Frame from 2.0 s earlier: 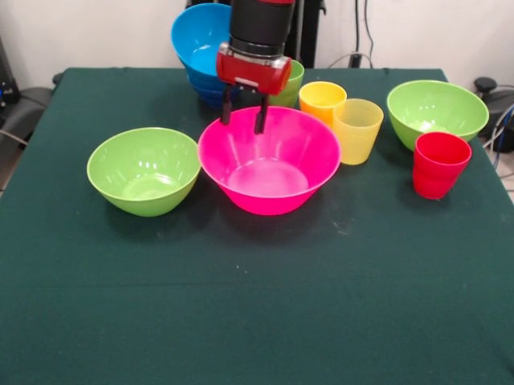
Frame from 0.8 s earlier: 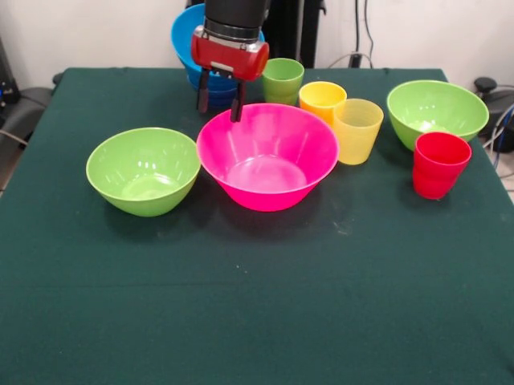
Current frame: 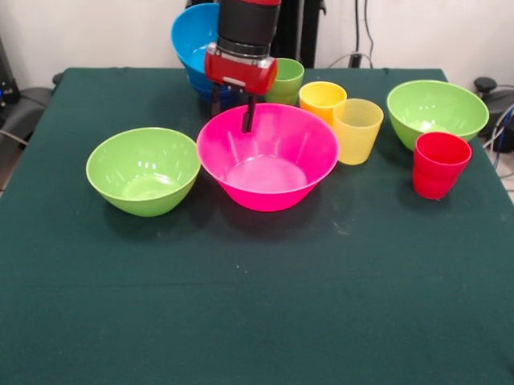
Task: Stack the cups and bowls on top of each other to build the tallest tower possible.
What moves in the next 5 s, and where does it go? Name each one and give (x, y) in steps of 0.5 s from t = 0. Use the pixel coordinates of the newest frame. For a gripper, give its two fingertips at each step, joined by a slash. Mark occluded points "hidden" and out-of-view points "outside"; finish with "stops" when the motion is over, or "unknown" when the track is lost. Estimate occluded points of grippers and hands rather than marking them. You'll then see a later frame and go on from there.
pink plastic bowl: (267, 156) (267, 154) (267, 145) (268, 142) (273, 145) (279, 154) (280, 149) (278, 111) (275, 84) (272, 74) (272, 43)
gripper: (243, 130)/(220, 123) (246, 136)/(223, 129) (246, 141)/(223, 135) (242, 146)/(219, 140) (237, 147)/(225, 144) (236, 148)/(231, 147) (231, 132)/(231, 132) (223, 93)/(223, 93) (215, 67)/(215, 67) (211, 56)/(211, 56) (212, 18)/(212, 18)

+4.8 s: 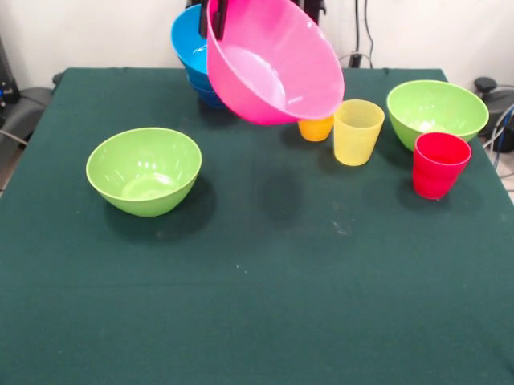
pink plastic bowl: (274, 59) (270, 19) (256, 13) (239, 14) (237, 9) (257, 0) (276, 0) (285, 0) (286, 0) (274, 0) (257, 0)
gripper: (212, 41)/(212, 41) outside outside outside outside outside outside outside outside outside outside

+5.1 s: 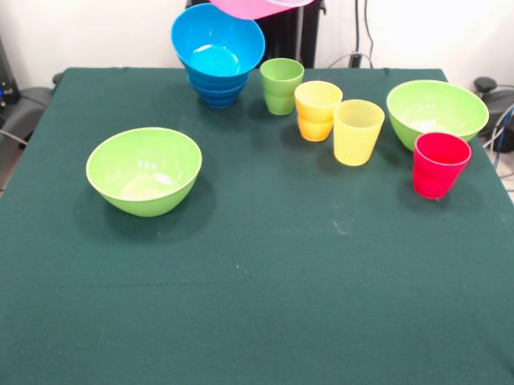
pink plastic bowl: (254, 0) (253, 0) (263, 0) (266, 0) (260, 0) (262, 0) (265, 0) (257, 0) (245, 0) (238, 0) (239, 0)

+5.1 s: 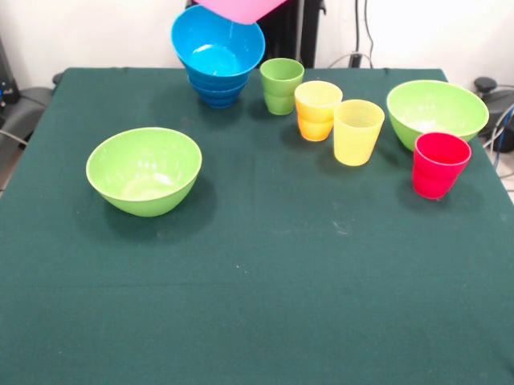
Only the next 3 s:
pink plastic bowl: (239, 0) (255, 0) (255, 0) (245, 0) (238, 0) (232, 0) (226, 0)

